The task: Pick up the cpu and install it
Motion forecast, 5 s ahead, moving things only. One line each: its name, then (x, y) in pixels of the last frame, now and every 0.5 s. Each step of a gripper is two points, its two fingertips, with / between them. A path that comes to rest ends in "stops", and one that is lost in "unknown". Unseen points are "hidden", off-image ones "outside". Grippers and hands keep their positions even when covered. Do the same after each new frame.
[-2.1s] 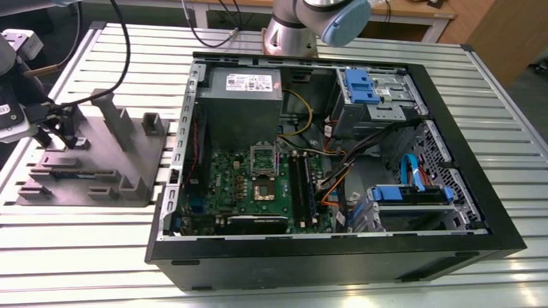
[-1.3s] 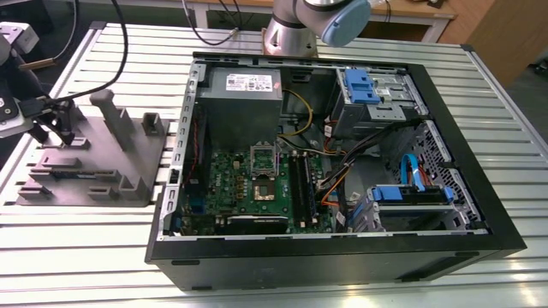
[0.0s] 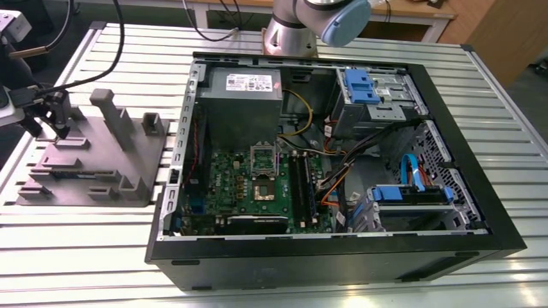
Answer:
silver square CPU: (49, 133) (48, 132) (47, 131) (47, 130) (46, 130) (45, 129) (44, 128) (42, 127) (41, 126) stops
gripper: (68, 140)/(46, 139) (67, 139)/(45, 138) (67, 138)/(45, 138) (66, 138)/(44, 137) (66, 137)/(43, 136) (65, 136)/(42, 135) (64, 135)/(41, 134) (63, 134)/(40, 133) (62, 133)/(39, 132) stops

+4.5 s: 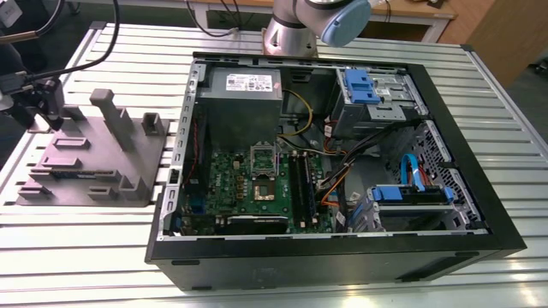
silver square CPU: (40, 125) (39, 123) (37, 122) (36, 121) (35, 120) (34, 119) (32, 117) (31, 116) stops
gripper: (62, 132)/(38, 131) (61, 131)/(37, 130) (60, 129)/(36, 129) (59, 128)/(35, 128) (58, 127)/(34, 126) (56, 126)/(33, 125) (55, 124)/(31, 124) (54, 123)/(30, 122) stops

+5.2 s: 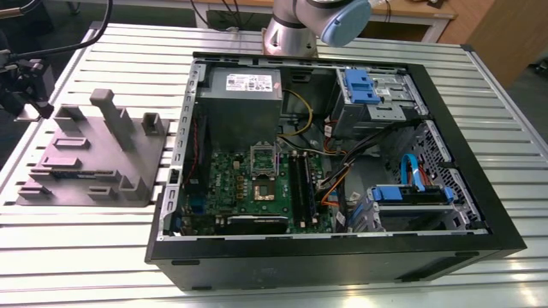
silver square CPU: (28, 113) (23, 107) (17, 101) (14, 97) (12, 94) (9, 90) (6, 86) (3, 84) (1, 81) stops
gripper: (52, 120)/(27, 119) (48, 116)/(23, 115) (41, 107)/(16, 106) (33, 97)/(7, 96) (32, 96)/(6, 96) (32, 96)/(6, 95) (31, 95)/(4, 94) (29, 92)/(2, 91) (27, 89)/outside stops

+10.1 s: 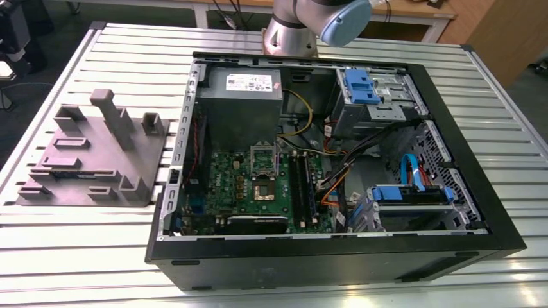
silver square CPU: (2, 71) (4, 71) (6, 71) (7, 71) (8, 71) (8, 70) (9, 69) (10, 69) stops
gripper: (28, 80)/outside (30, 80)/(2, 79) (33, 80)/(4, 79) (34, 80)/(6, 79) (35, 80)/(6, 79) (33, 79)/(5, 78) (35, 78)/(6, 78) stops

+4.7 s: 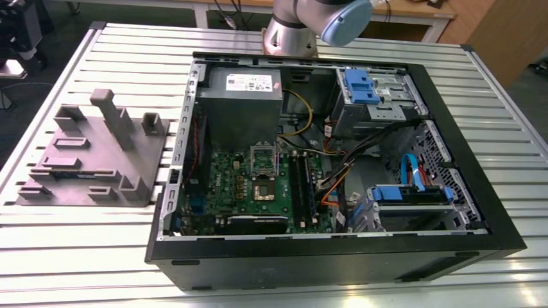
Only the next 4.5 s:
silver square CPU: (13, 69) (14, 69) (17, 69) (18, 69) (20, 69) (21, 69) stops

